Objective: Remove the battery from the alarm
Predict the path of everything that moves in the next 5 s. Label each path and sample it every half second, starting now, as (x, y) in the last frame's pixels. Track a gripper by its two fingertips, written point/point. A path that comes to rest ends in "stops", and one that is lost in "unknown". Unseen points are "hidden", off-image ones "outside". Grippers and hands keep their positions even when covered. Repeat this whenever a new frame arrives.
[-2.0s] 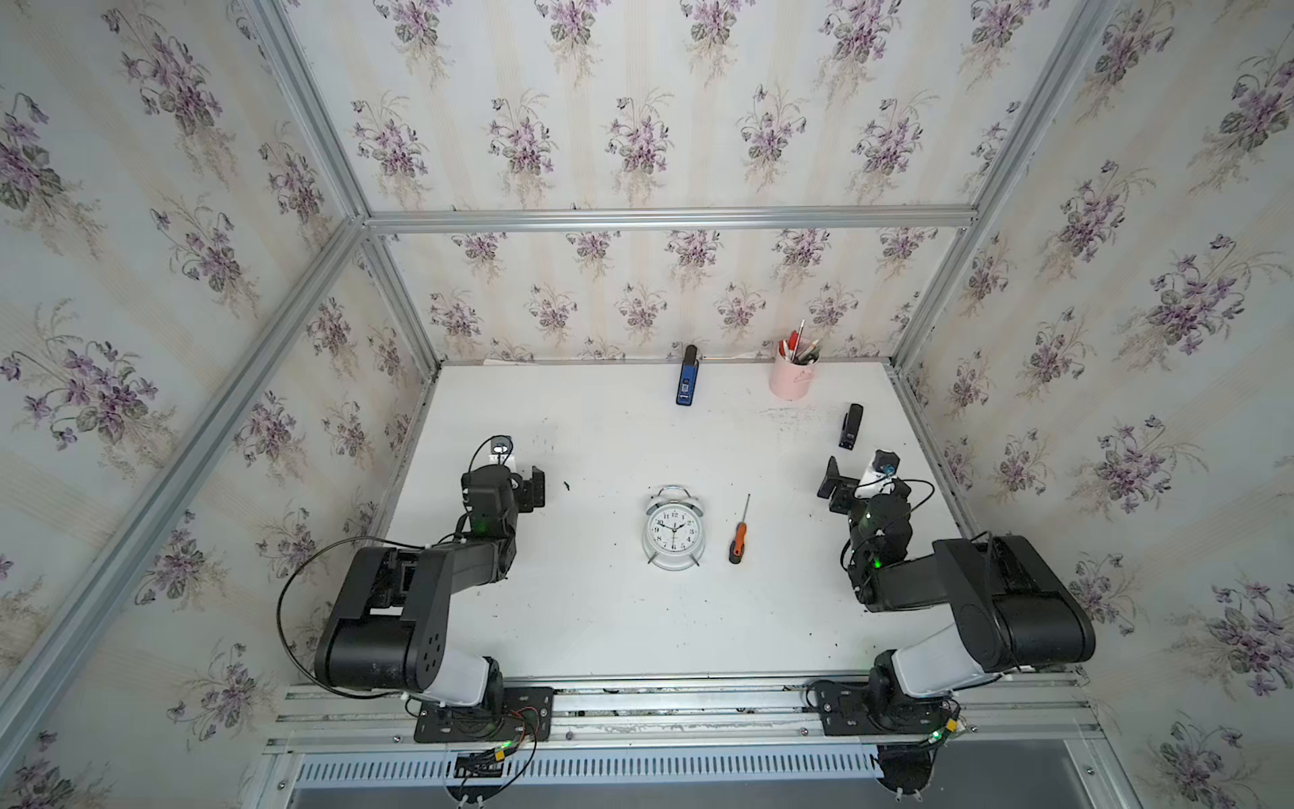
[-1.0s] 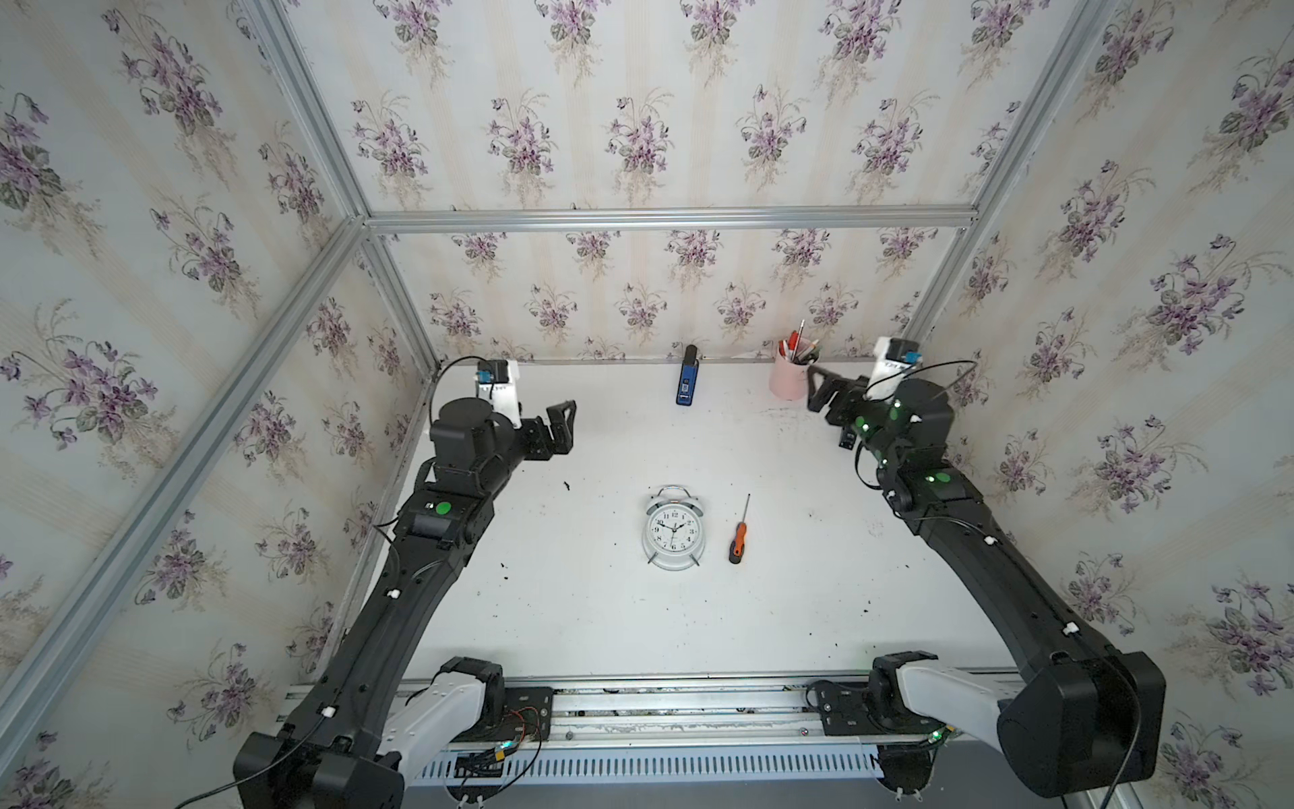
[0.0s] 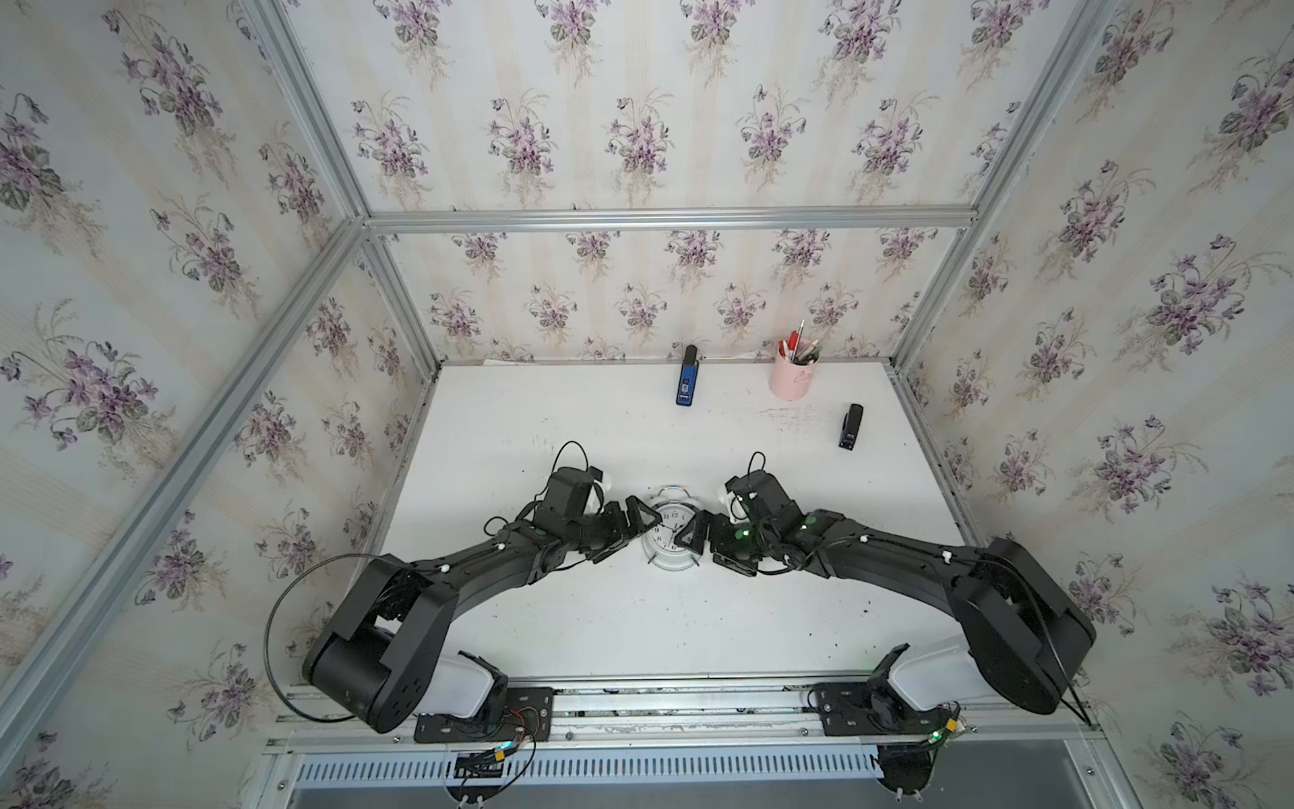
white twin-bell alarm clock: (675, 528) (675, 528) (679, 502) (678, 504) (676, 507) (677, 504) (677, 499) (682, 493) (690, 491) (691, 498) (752, 487)
robot's left gripper: (629, 540)/(660, 519) (640, 537)/(668, 515) (649, 536)/(670, 519) (625, 511)/(653, 490) (637, 496)/(666, 479) (654, 496)/(677, 483) (654, 491)/(676, 475) (672, 466)/(688, 453) (678, 467)/(692, 457) (668, 475)/(687, 462) (679, 528)/(698, 509)
robot's right gripper: (677, 540)/(713, 557) (674, 535)/(707, 554) (668, 526)/(697, 546) (683, 515)/(712, 539) (683, 506)/(708, 533) (680, 499)/(702, 525) (678, 501)/(698, 523) (676, 503)/(693, 523) stops

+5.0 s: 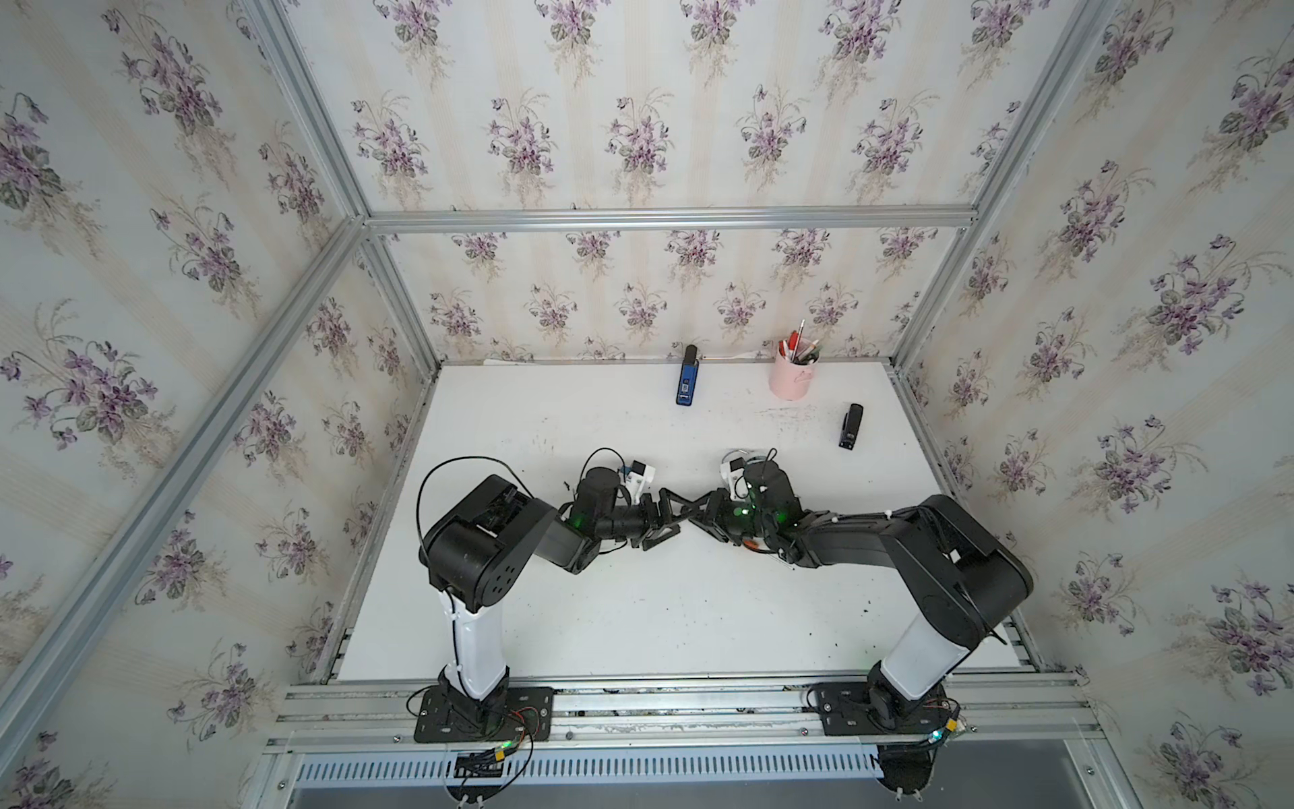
white twin-bell alarm clock: (752, 487) (756, 485) (756, 485) (756, 485) (750, 485) (750, 485) (750, 485) (744, 481) (700, 461) (613, 453) hidden
robot's left gripper: (679, 528)/(698, 509) (674, 502)/(694, 484) (682, 496)/(703, 478) (680, 500)/(701, 482) (689, 437)/(714, 424) (705, 449)/(732, 450) (720, 450)/(743, 452) (731, 458)/(735, 458) (696, 406)/(698, 406) (613, 419)/(615, 419) (641, 460)/(642, 461)
robot's right gripper: (682, 509)/(689, 516) (773, 457)/(788, 473) (790, 494)/(800, 506) (790, 490)/(796, 497) (787, 490)/(794, 498) (786, 485)/(794, 492) (784, 489)/(792, 497) (783, 486)/(791, 494) (788, 458)/(797, 465) (790, 469)/(798, 476) (790, 471)/(798, 479)

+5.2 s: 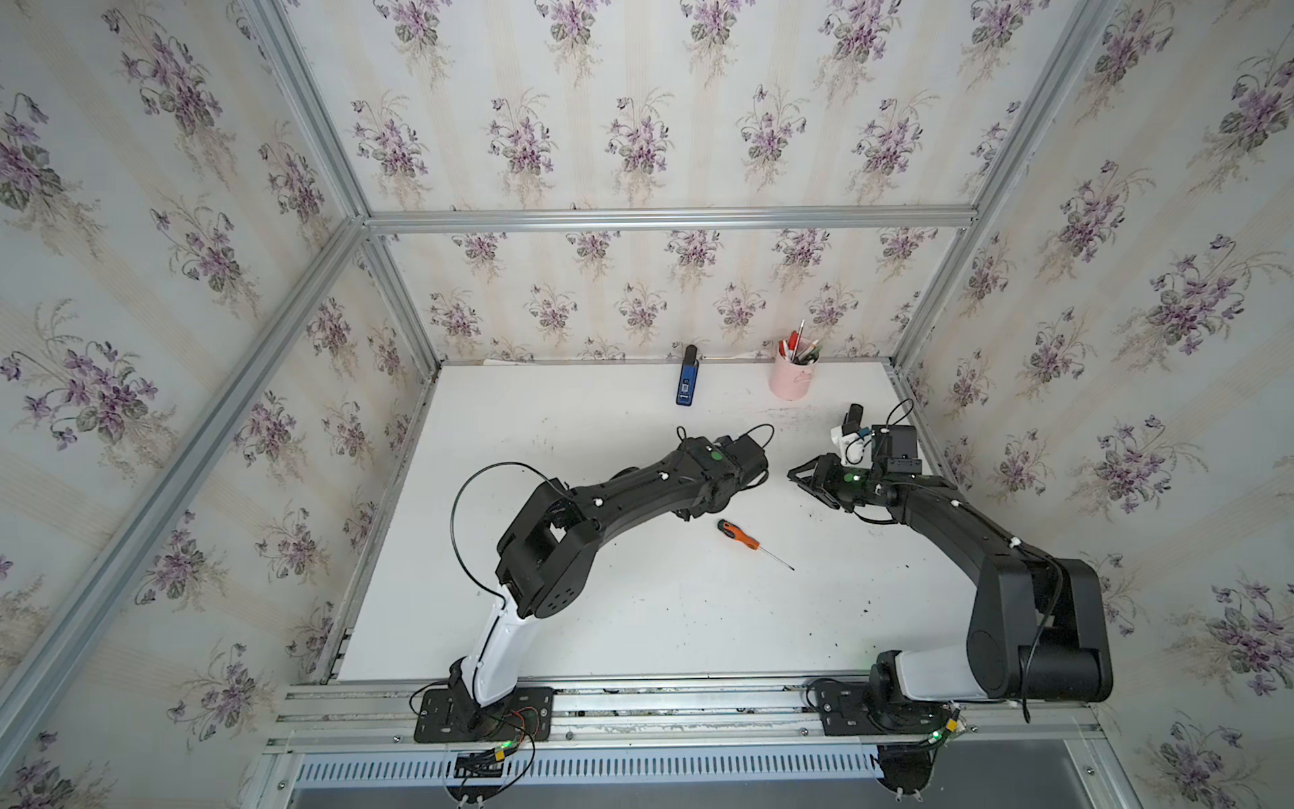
white twin-bell alarm clock: hidden (655, 512) (625, 516) (625, 517) (627, 524) (634, 532) stops
robot's left gripper: (657, 467)/(667, 482) (664, 489)/(680, 507) (595, 426)/(624, 432) (606, 461)/(614, 462) (595, 499)/(603, 499) (568, 487)/(601, 485) (588, 543)/(634, 527) (578, 556)/(624, 531) (593, 536)/(634, 510) (585, 522)/(626, 497) (583, 512)/(627, 492)
robot's right gripper: (790, 473)/(799, 481) (791, 474)/(801, 483) (752, 512)/(761, 518) (646, 566)/(647, 567) (641, 554)/(642, 555) (630, 510)/(657, 508) (637, 507)/(667, 499) (634, 528)/(662, 520) (634, 531)/(662, 525) (635, 525)/(668, 524) (648, 514)/(687, 511)

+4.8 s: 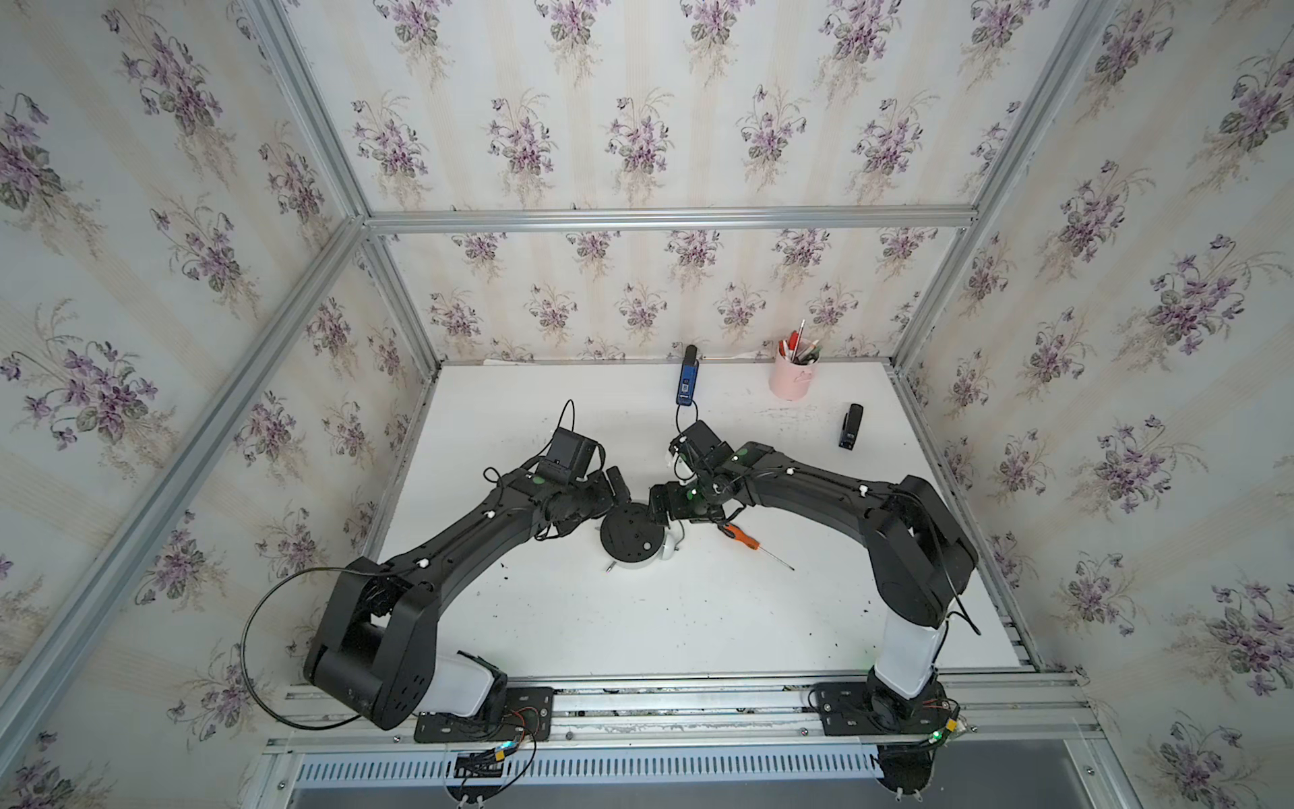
robot's left gripper: (585, 515)/(627, 492) (575, 528)/(621, 509) (573, 536)/(620, 518) (583, 532)/(632, 520) (604, 540)/(639, 528) (599, 537)/(632, 526) (598, 538)/(629, 529) (597, 542)/(628, 535) (597, 544)/(626, 535) (596, 542)/(626, 531) (600, 538)/(628, 525)

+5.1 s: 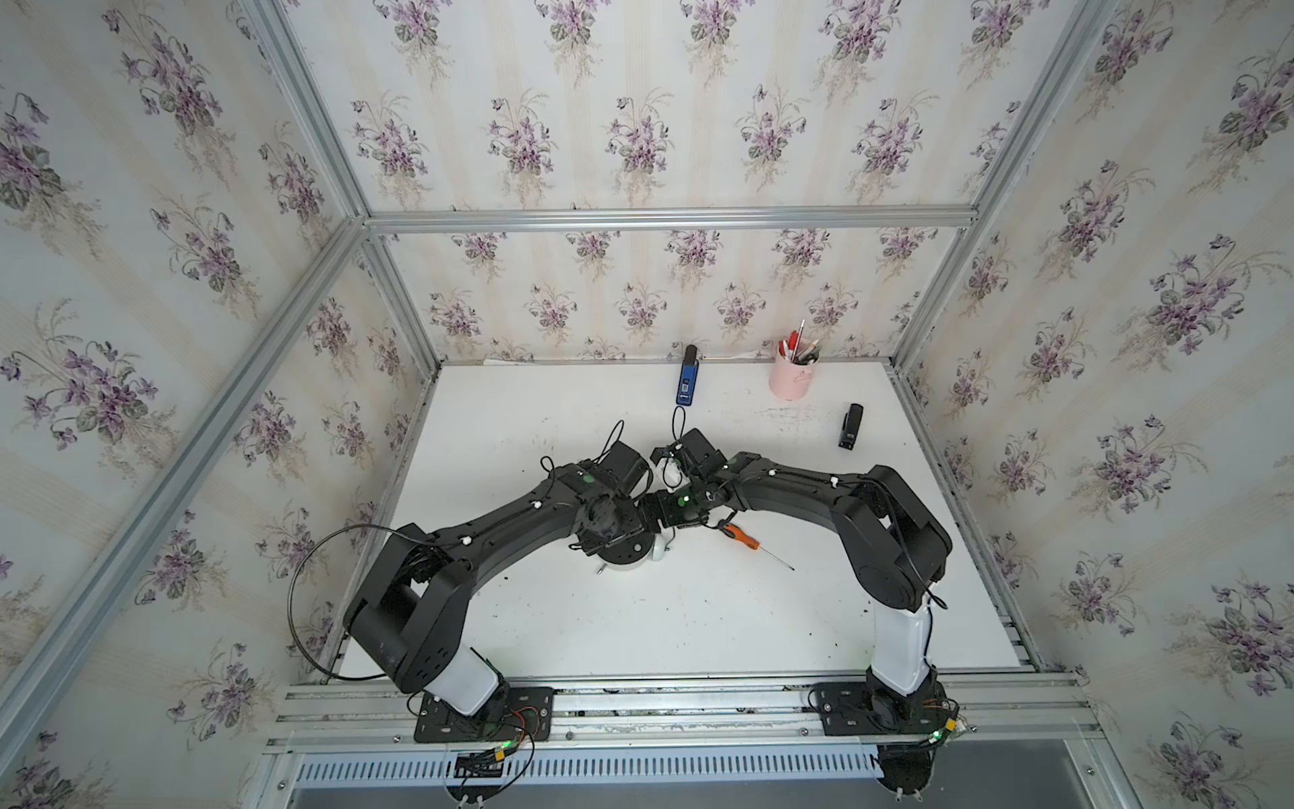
robot's left gripper: (602, 540)/(630, 526) (592, 543)/(622, 531) (591, 539)/(620, 526) (595, 539)/(625, 526) (592, 538)/(622, 526) (593, 540)/(622, 529) (592, 544)/(618, 534) (594, 539)/(612, 531) (597, 528)/(610, 521) stops

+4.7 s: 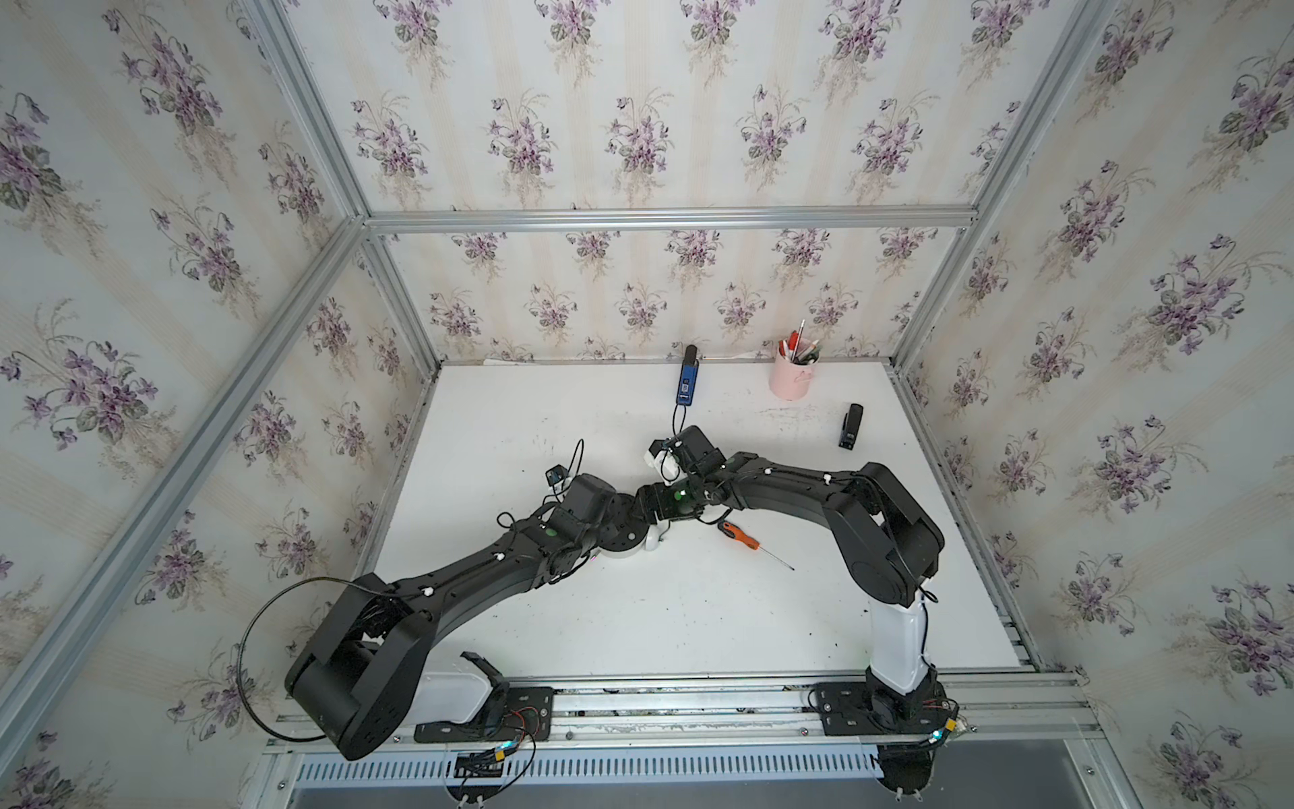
small black battery cover: hidden hidden hidden hidden (594, 536) (596, 536) (596, 536) (596, 536) (596, 536) (637, 522) (687, 505)
robot's left gripper: (597, 526)/(606, 521) (597, 525)/(598, 525) (597, 524)/(597, 523) (623, 516)/(623, 516) (578, 514)/(601, 499) (537, 557)/(571, 531) (522, 583)/(554, 553) stops
robot's right gripper: (631, 526)/(661, 522) (631, 526)/(660, 522) (629, 526)/(658, 522) (621, 531)/(649, 527) (622, 532)/(652, 527) (623, 515)/(656, 503) (596, 544)/(622, 527) (595, 544)/(613, 530) (595, 541)/(606, 533) (594, 533)/(596, 532) (653, 496)/(654, 495)

